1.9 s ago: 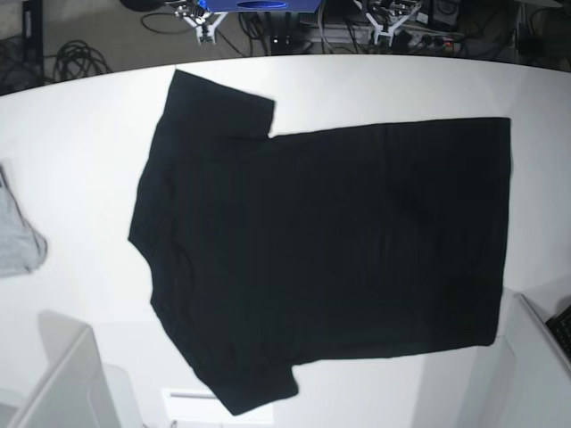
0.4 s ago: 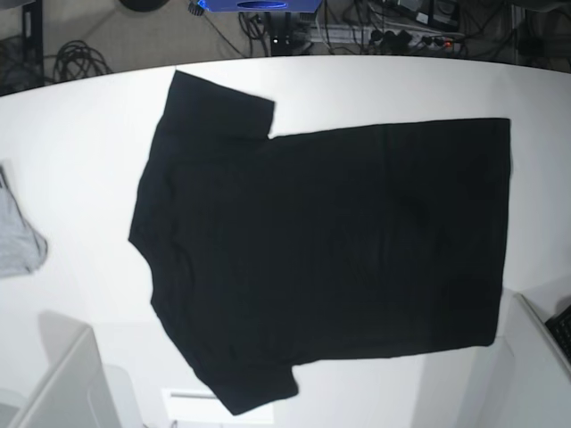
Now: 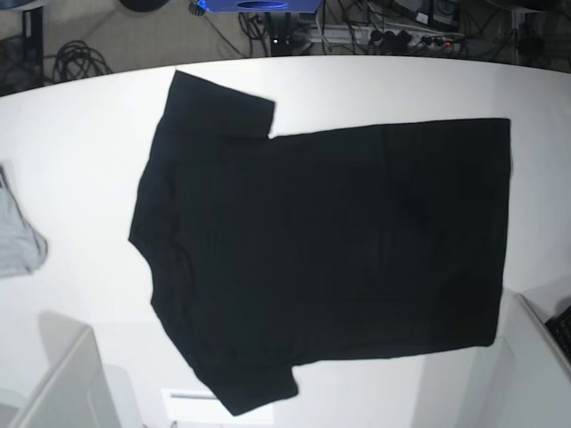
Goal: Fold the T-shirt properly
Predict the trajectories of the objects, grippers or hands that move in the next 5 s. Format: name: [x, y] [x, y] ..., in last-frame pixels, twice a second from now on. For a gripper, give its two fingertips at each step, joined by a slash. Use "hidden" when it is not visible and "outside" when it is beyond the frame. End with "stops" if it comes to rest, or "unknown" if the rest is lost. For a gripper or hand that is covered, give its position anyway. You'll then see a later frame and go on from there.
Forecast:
black T-shirt: [317, 243] [317, 243] [317, 243] [317, 243] [317, 243] [317, 243] [317, 243] [317, 243] [317, 243] [317, 234] [317, 226]
robot's left gripper: outside [494, 42]/[494, 42] [505, 76]/[504, 77] [509, 101]/[485, 106] [553, 112]/[520, 122] [551, 108]/[521, 121] [531, 108]/[504, 123] [509, 133]/[485, 149] [491, 142]/[490, 142] [491, 122]/[490, 122] [490, 113]/[489, 113]
robot's right gripper: outside [167, 11]/[167, 11] [157, 91]/[157, 91] [147, 137]/[131, 124] [156, 133]/[143, 121] [186, 129]/[171, 119] [184, 117]/[183, 117] [185, 117]/[184, 116] [175, 118]/[175, 117] [174, 96]/[173, 95] [180, 100]/[179, 99]

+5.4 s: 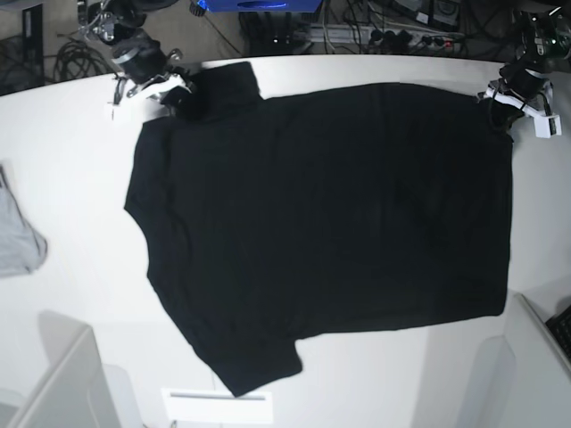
black T-shirt: [317, 219] [319, 229] [322, 239] [324, 250] [325, 256] [325, 260] stops
robot's left gripper: [495, 133]/[494, 133] [494, 154]/[493, 155] [511, 165]/[511, 165] [519, 172]/[518, 172] [511, 182]/[510, 183] [514, 200]/[513, 201] [503, 213]/[502, 213] [509, 215]/[509, 215] [502, 212]/[501, 212] [543, 219]/[508, 239] [553, 151]/[528, 177]
robot's right gripper: [186, 125]/[186, 125] [188, 160]/[188, 160] [191, 204]/[191, 203] [191, 226]/[191, 226] [192, 242]/[192, 241] [193, 255]/[193, 254] [192, 279]/[191, 279] [209, 283]/[209, 282] [201, 277]/[199, 275] [156, 260]/[146, 246] [145, 199]/[133, 179]

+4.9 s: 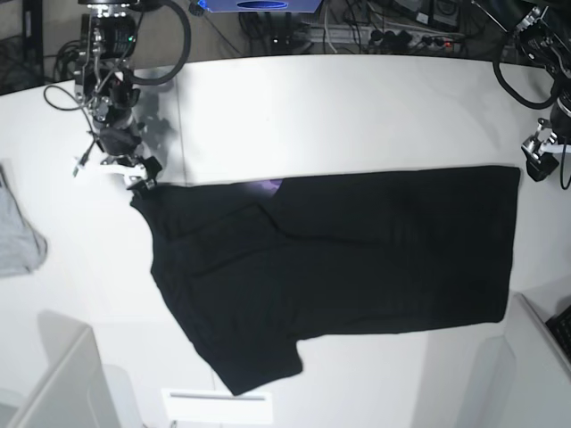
black T-shirt: [326, 262] [326, 262] [326, 262] [322, 256] [321, 223] [318, 199] [315, 178] stops
robot's left gripper: [559, 157]/[533, 182] [529, 152]/[510, 180] [518, 177]/[503, 196] [504, 182]/[503, 184] [512, 144]/[510, 145] [504, 110]/[502, 111] [504, 103]/[502, 104] [507, 99]/[501, 101] outside/[543, 118] outside/[565, 178] outside/[544, 190]
robot's right gripper: [140, 204]/[128, 184] [145, 209]/[133, 186] [153, 222]/[140, 200] [142, 197]/[141, 196] [135, 165]/[134, 164] [125, 121]/[125, 119] [125, 105]/[124, 104] [130, 106]/[119, 92] [84, 152]/[73, 134] [122, 246]/[105, 234] [158, 297]/[137, 281]

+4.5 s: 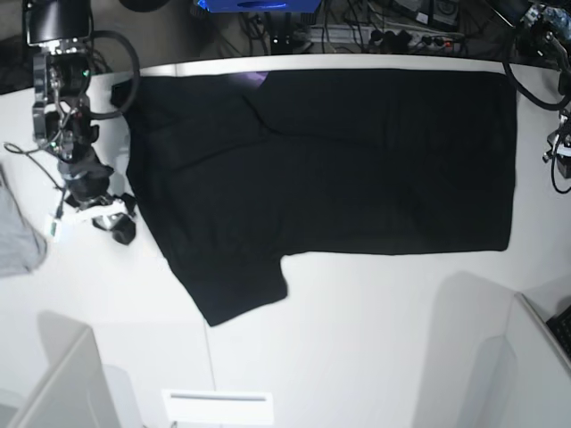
grey garment: [16, 232] [16, 232] [16, 232] [16, 232] [16, 232] [5, 195] [6, 168] hidden hidden hidden hidden
robot's left gripper: outside/[565, 178] outside/[544, 190] outside/[543, 176] outside/[555, 172] [569, 191]/[536, 213] [552, 231]/[519, 252] [530, 250]/[494, 266] [505, 251]/[486, 258] [485, 252]/[484, 253] [500, 255]/[499, 255] [512, 238]/[511, 238]
robot's right gripper: [122, 246]/[105, 234] [158, 297]/[137, 281] [175, 291]/[153, 279] [199, 286]/[183, 280] [190, 279]/[189, 279] [189, 279]/[188, 278] [188, 279]/[187, 278] [184, 279]/[183, 278] [178, 281]/[177, 281] [174, 289]/[173, 289] [175, 282]/[174, 282]

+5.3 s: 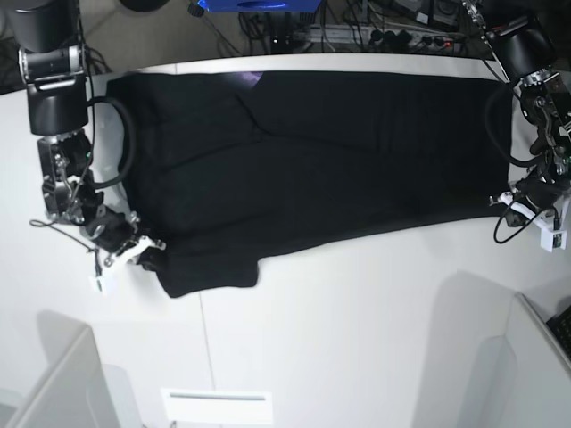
black T-shirt: [307, 162] [305, 152] [305, 143] [308, 135] [312, 129] [314, 126] [315, 123] [315, 123] [315, 124] [315, 138] [314, 182]
robot's left gripper: [512, 227]/[511, 227] [514, 212]/[513, 212] [513, 204]/[512, 204] [519, 194]/[518, 194] [524, 174]/[523, 174] [521, 148]/[519, 148] [519, 137]/[518, 136] [549, 138]/[508, 129] [527, 123]/[526, 123] [510, 130]/[510, 130] [513, 177]/[513, 177]
robot's right gripper: [159, 275]/[158, 274] [149, 253]/[148, 253] [141, 222]/[141, 222] [142, 204]/[141, 204] [152, 183]/[151, 182] [152, 163]/[151, 163] [156, 147]/[155, 147] [136, 161]/[120, 158] [162, 165]/[162, 165] [157, 153]/[157, 153] [140, 208]/[140, 208]

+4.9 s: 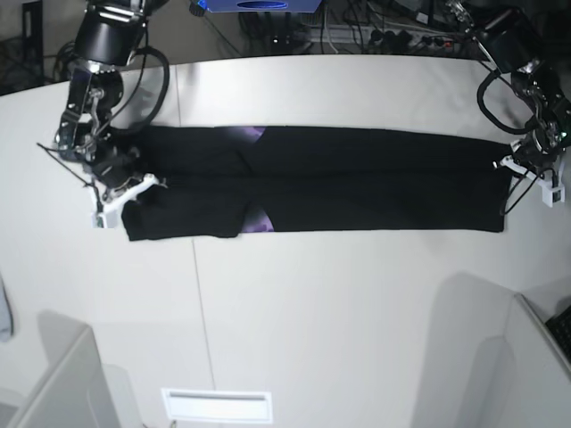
black T-shirt: [314, 182] [314, 183] [314, 183] [314, 183] [314, 183] [325, 178] [313, 179] [301, 180] [285, 180] [280, 180] [279, 180]
robot's left gripper: [513, 170]/[512, 170] [538, 178]/[538, 178] outside/[545, 187] [523, 192]/[489, 208] [506, 189]/[494, 197] [513, 181]/[511, 182] [488, 192]/[485, 192] [430, 197]/[426, 197] [368, 194]/[365, 193] [336, 190]/[333, 189] [336, 186]/[333, 185]
robot's right gripper: [145, 201]/[145, 201] [131, 230]/[131, 230] [154, 190]/[154, 190] [165, 175]/[165, 175] [164, 169]/[164, 169] [177, 162]/[177, 162] stops

